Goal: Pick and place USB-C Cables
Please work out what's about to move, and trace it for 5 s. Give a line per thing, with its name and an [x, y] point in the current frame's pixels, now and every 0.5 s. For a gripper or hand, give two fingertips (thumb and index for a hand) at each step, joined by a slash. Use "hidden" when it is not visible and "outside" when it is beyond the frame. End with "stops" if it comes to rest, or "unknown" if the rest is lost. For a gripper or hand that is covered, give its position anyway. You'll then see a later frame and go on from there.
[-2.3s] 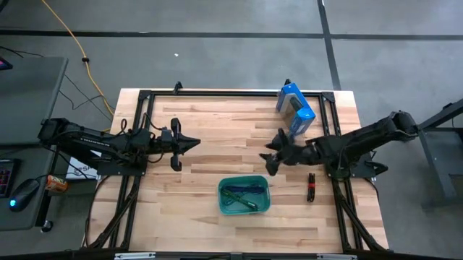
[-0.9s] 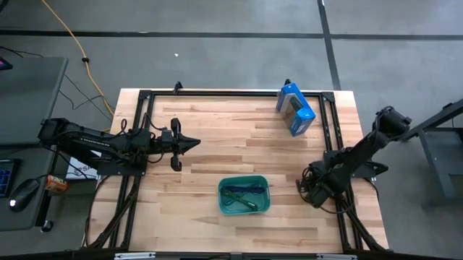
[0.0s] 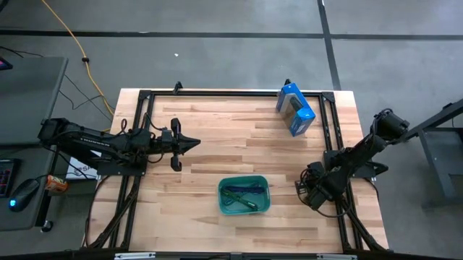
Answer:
black coiled cable with red tie: hidden hidden hidden [254, 155] [244, 147] [244, 149] [243, 149] [241, 155] [239, 168] [241, 179] hidden
robot's right gripper: [310, 181]/[311, 181] [308, 181]/[309, 181] [274, 173]/[274, 172] [242, 155]/[242, 154] [239, 145]/[239, 144] [238, 147]/[238, 145] [238, 147]/[238, 146] [236, 151]/[236, 150] [236, 176]/[236, 175] [239, 183]/[239, 182] [237, 191]/[237, 189]

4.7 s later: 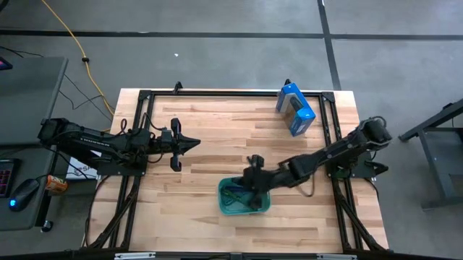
black coiled cable with red tie: [241, 181] hidden hidden hidden hidden hidden hidden hidden [249, 199] stops
robot's right gripper: [239, 183]/[239, 182] [237, 194]/[237, 193] [241, 197]/[241, 196] [244, 201]/[244, 200] [243, 202]/[243, 199] [242, 202]/[243, 198] [242, 202]/[243, 198] [242, 206]/[244, 194] [244, 201]/[244, 188] [259, 185]/[262, 171] [253, 151]/[255, 137]

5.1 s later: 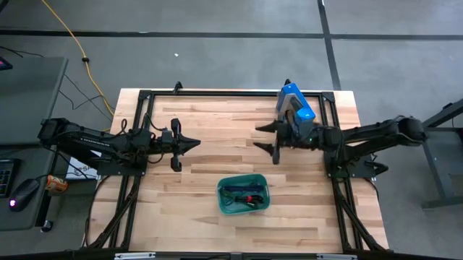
robot's left gripper: [201, 142]/[201, 142] [201, 148]/[201, 148] [188, 138]/[188, 138] [180, 139]/[180, 139] [182, 145]/[182, 145] [182, 150]/[182, 150] [181, 155]/[181, 155] stops
robot's right gripper: [253, 144]/[255, 131] [255, 142]/[257, 129] [256, 142]/[258, 130] [256, 143]/[258, 130] [256, 143]/[258, 131] [256, 144]/[258, 131] [256, 144]/[258, 131] [256, 144]/[258, 132] [257, 140]/[258, 133] [269, 135]/[269, 135] [279, 136]/[279, 136]

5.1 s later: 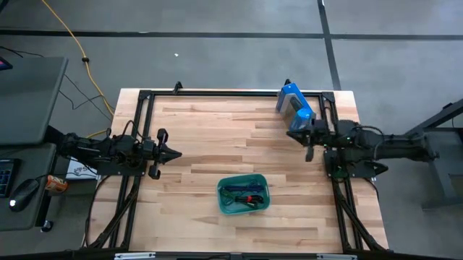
human hand: outside outside outside outside outside outside outside outside outside [0, 205]/[5, 191] [4, 195]/[18, 181]
robot's right gripper: [285, 133]/[285, 133] [291, 139]/[291, 139] [287, 145]/[287, 145] [287, 151]/[287, 151] stops

